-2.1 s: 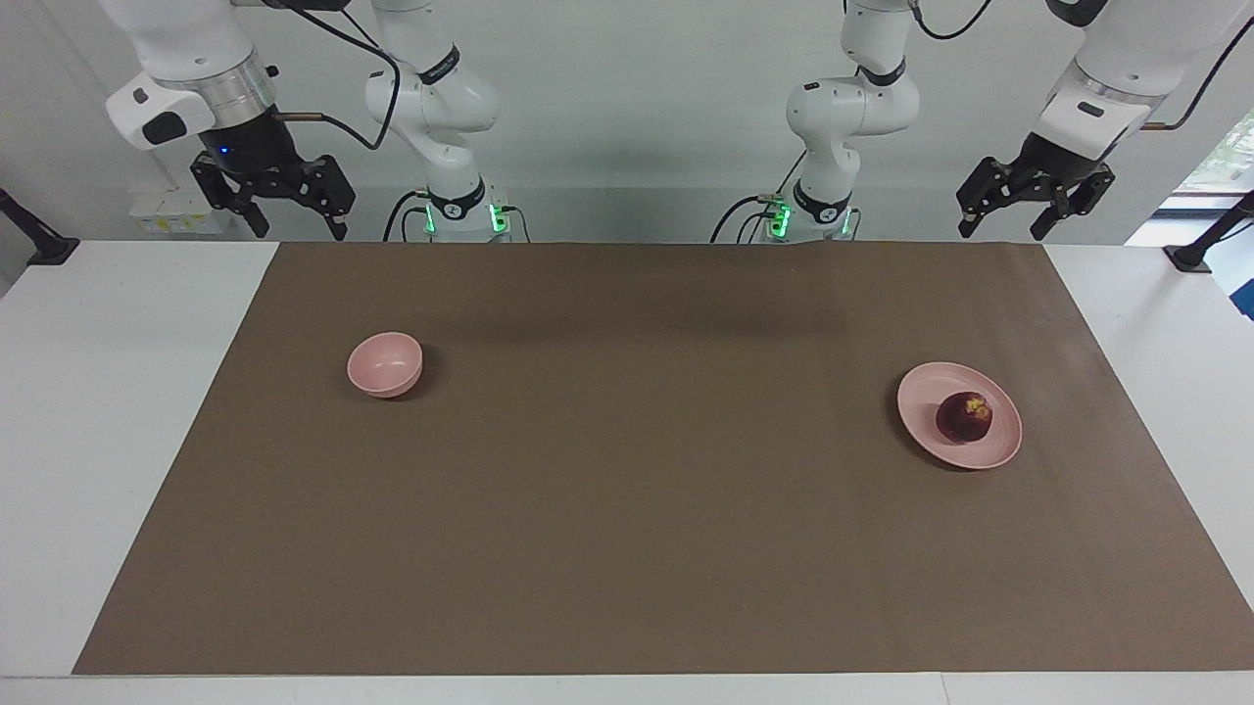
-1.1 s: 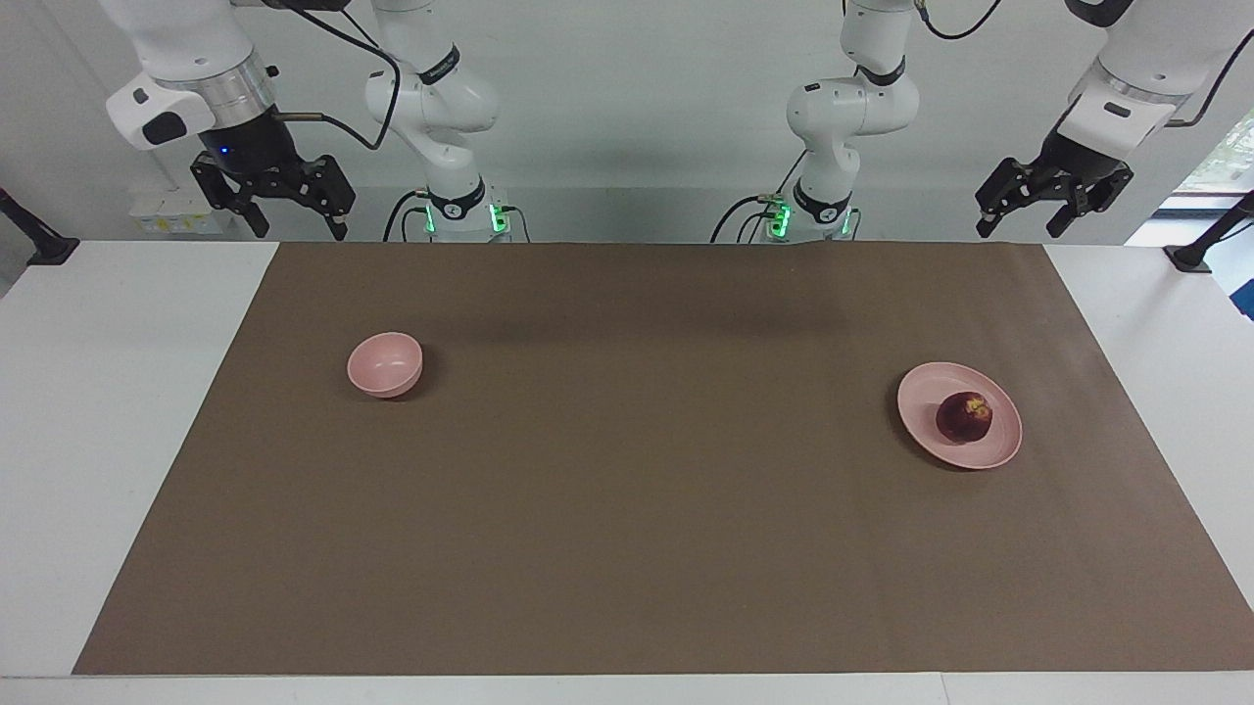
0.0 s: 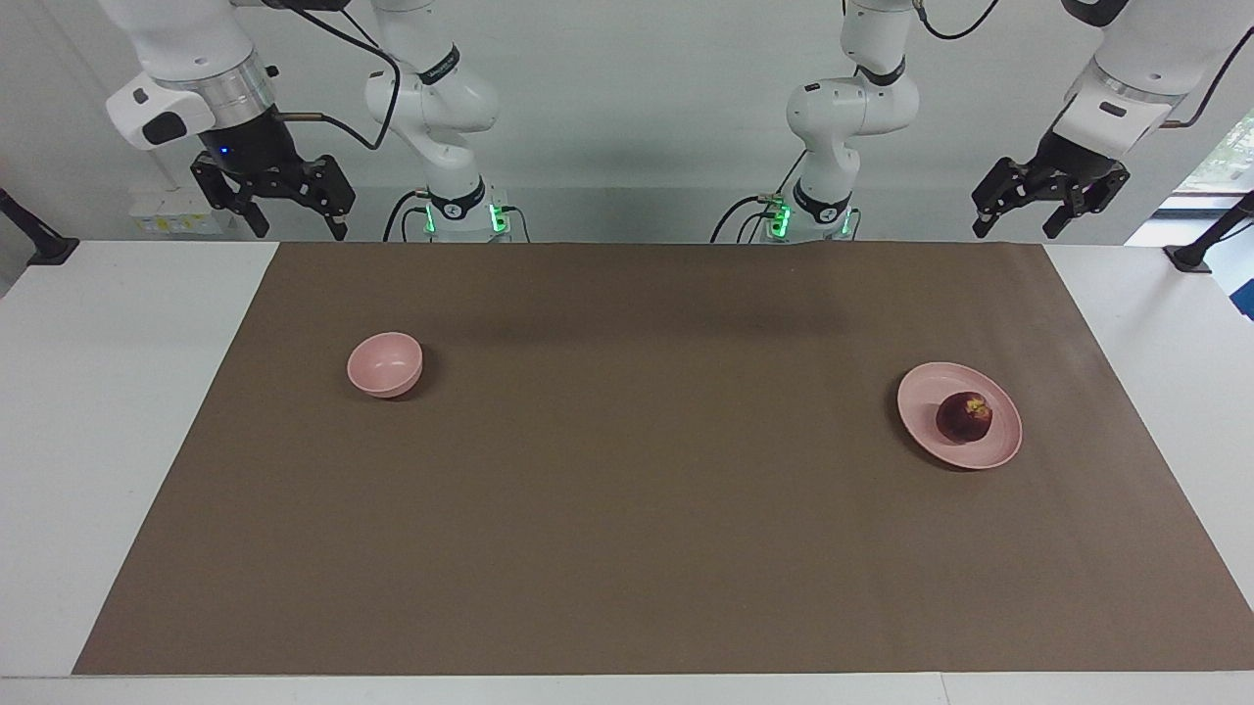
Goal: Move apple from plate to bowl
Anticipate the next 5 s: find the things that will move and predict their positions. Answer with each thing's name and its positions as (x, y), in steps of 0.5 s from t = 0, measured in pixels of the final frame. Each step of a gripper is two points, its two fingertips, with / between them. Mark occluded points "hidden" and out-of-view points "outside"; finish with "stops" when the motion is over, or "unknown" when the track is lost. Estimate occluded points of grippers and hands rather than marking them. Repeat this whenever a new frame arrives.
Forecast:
robot's left gripper: (982, 233)/(1047, 233) (983, 234)/(1048, 233) (992, 261)/(1055, 258) (989, 320)/(1047, 315) (973, 383)/(1025, 376) (954, 411)/(1003, 403) (944, 417)/(992, 410) (940, 424)/(986, 416) (942, 424)/(978, 418) (939, 425)/(972, 420) (953, 412)/(988, 407)

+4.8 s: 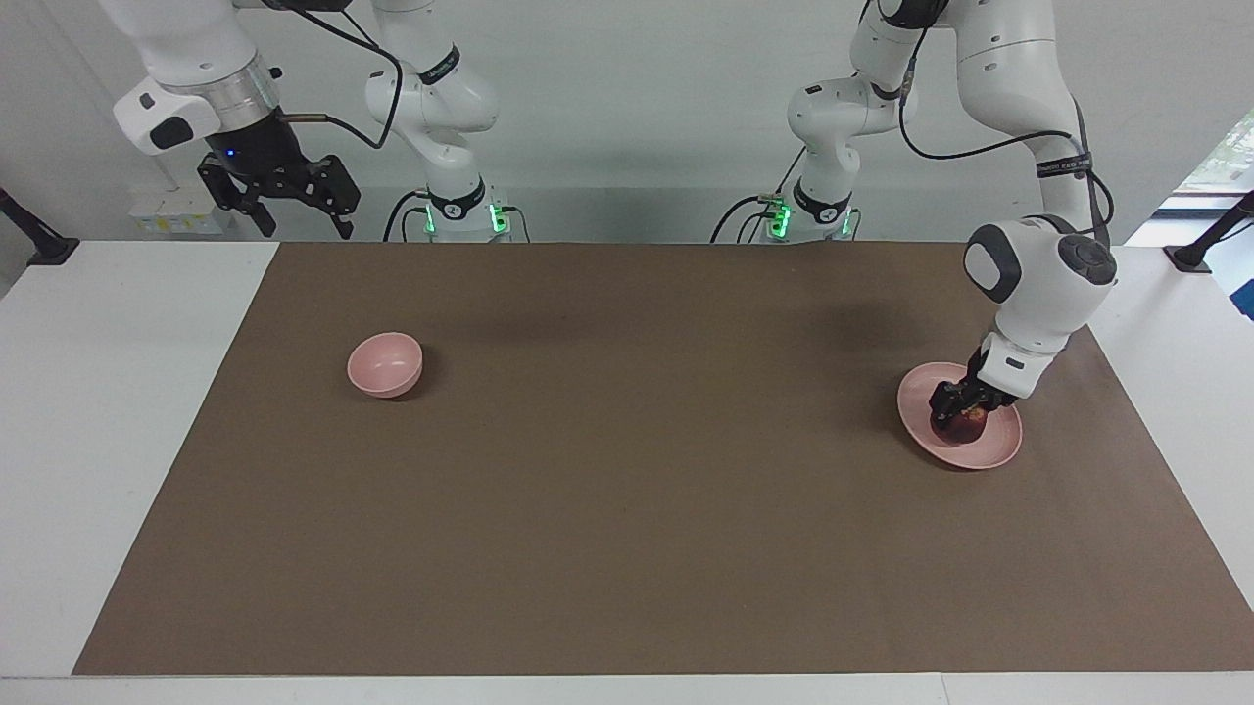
dark red apple: (958, 417) (966, 376) (909, 356) (855, 320) (815, 290) (793, 270) (728, 253) (687, 245) (675, 242) stops
robot's left gripper: (947, 422)/(981, 417) (946, 378)/(977, 377) (895, 356)/(916, 362) (847, 313)/(857, 330) (809, 278)/(810, 305) (753, 241)/(757, 277) (696, 229)/(705, 266) (663, 223)/(676, 260) stops
robot's right gripper: (274, 230)/(346, 232) (276, 228)/(347, 230) (283, 225)/(353, 228) (302, 230)/(372, 230) (424, 238)/(481, 241) (526, 242)/(566, 263) (600, 237)/(620, 275) (636, 227)/(642, 277) (648, 222)/(653, 272) stops

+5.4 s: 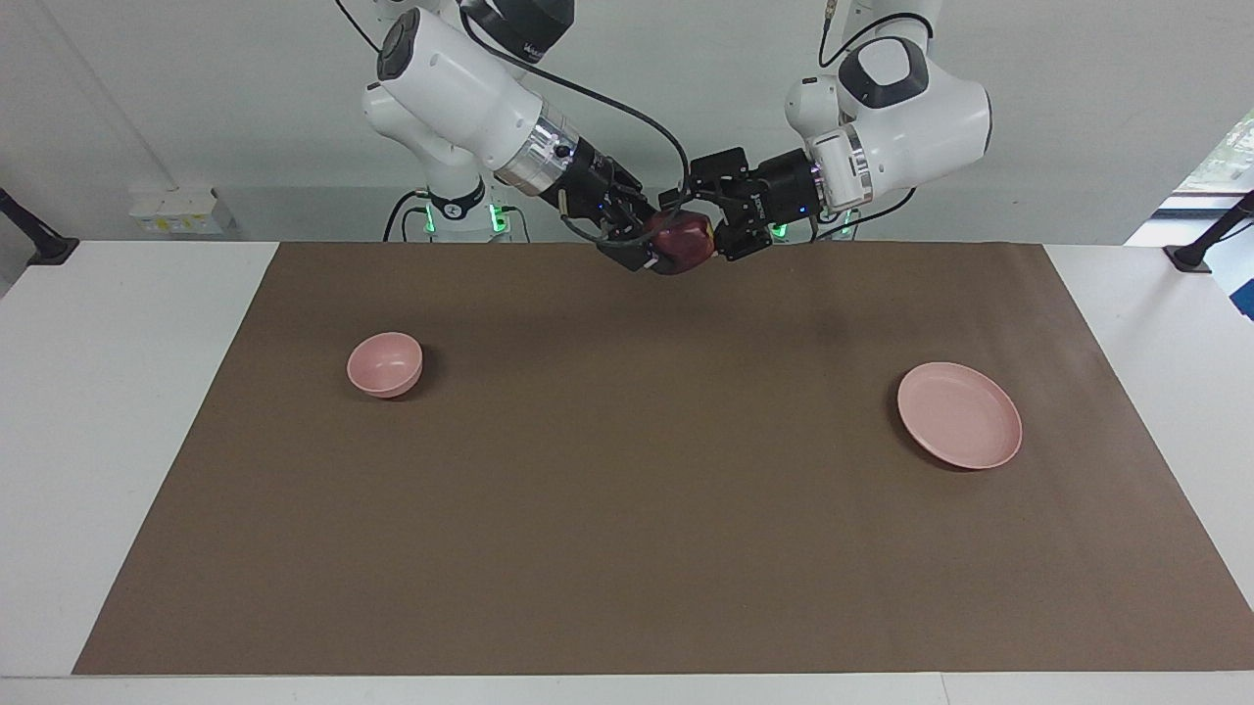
dark red apple: (680, 239) (668, 247) (615, 272) (540, 278) (509, 282) (449, 284) (394, 303) (367, 328) (381, 354) (385, 363) (386, 364)
robot's left gripper: (666, 206)/(689, 252) (706, 227)/(744, 260) (770, 241)/(820, 258) (855, 269)/(910, 271) (932, 268)/(994, 267) (978, 255)/(1044, 252) (976, 264)/(1043, 261) (973, 257)/(1040, 255) stops
robot's right gripper: (657, 228)/(663, 266) (624, 248)/(637, 278) (567, 274)/(590, 292) (510, 284)/(548, 290) (443, 290)/(488, 288) (382, 299)/(433, 289) (331, 315)/(382, 304) (354, 355)/(398, 341) (362, 364)/(403, 351) (333, 343)/(389, 325) (308, 311)/(374, 296)

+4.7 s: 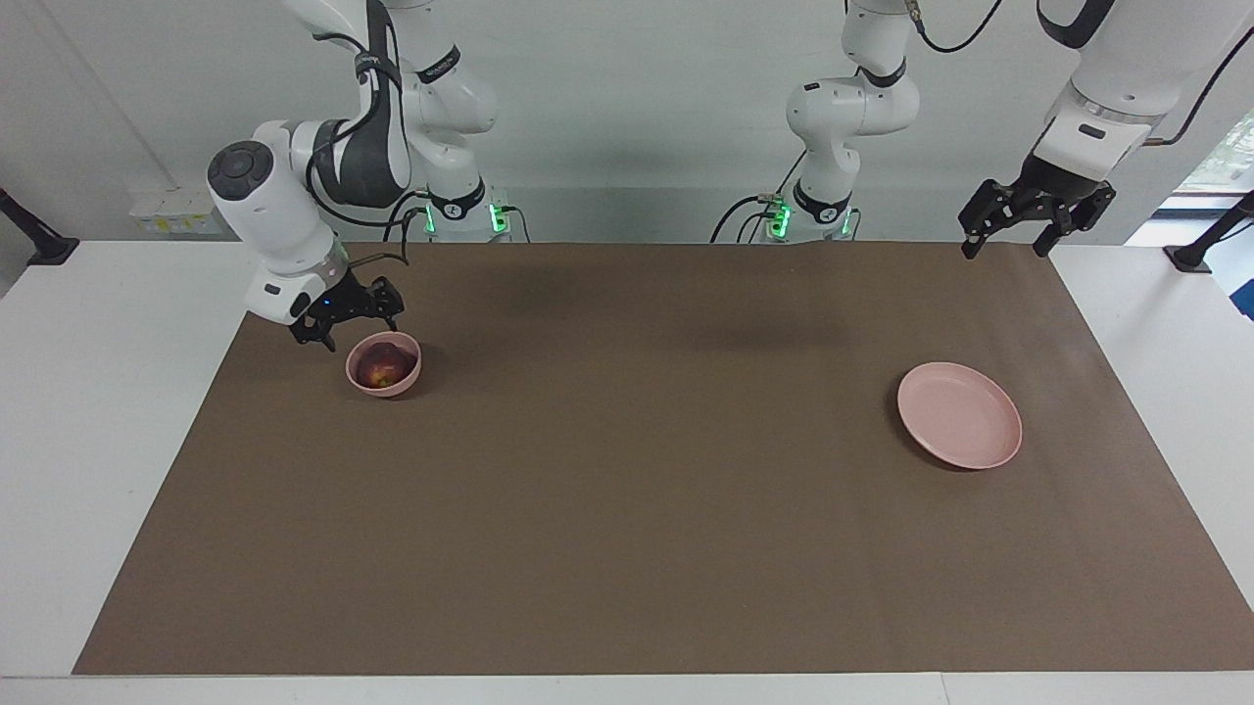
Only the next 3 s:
robot's right gripper: (326, 334)/(385, 314) (303, 299)/(372, 290) (294, 273)/(363, 274) (284, 265)/(356, 267) (292, 255)/(364, 257) stops

